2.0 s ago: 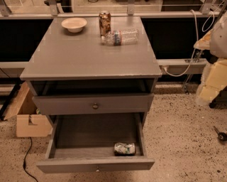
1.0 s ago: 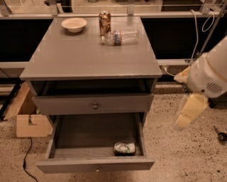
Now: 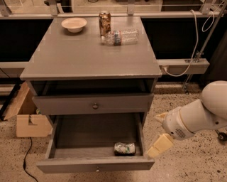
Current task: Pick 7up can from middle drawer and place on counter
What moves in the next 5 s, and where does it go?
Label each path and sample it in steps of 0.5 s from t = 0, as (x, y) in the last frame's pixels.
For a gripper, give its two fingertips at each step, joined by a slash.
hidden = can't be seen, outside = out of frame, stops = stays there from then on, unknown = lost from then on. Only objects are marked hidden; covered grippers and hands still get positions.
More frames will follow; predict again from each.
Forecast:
robot gripper with yellow fingers: (154, 118)/(148, 156) (151, 120)/(143, 156) (147, 123)/(139, 156) (139, 123)/(134, 155) (136, 123)/(131, 154) (133, 123)/(129, 154) (130, 122)/(127, 153) (130, 121)/(127, 152) (128, 123)/(126, 153) (126, 125)/(124, 154) (124, 131)/(122, 152)

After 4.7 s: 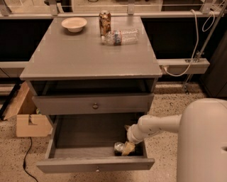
silver and green 7up can: (124, 149) (124, 145) (125, 143) (126, 142) (128, 139) (132, 139) (134, 136) (137, 129) (137, 118) (136, 108) (134, 97)
robot gripper with yellow fingers: (125, 126)/(123, 155) (123, 133)/(122, 151) (123, 135)/(122, 149) (124, 134)/(123, 148) (127, 132)/(127, 145) (130, 131)/(131, 145) (133, 127)/(134, 143) (135, 119)/(136, 137) (135, 108)/(136, 126) (133, 98)/(135, 117) (131, 86)/(133, 106)

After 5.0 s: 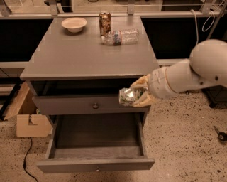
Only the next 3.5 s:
silver and green 7up can: (134, 97) (131, 73) (125, 58) (117, 49) (111, 45) (108, 45) (106, 47) (106, 46)
robot gripper with yellow fingers: (131, 86)/(133, 106) (128, 62)/(130, 80) (122, 48)/(123, 65) (114, 39)/(114, 55) (109, 36)/(108, 51) (106, 36)/(105, 50) (104, 37)/(102, 50) (104, 37)/(102, 50)

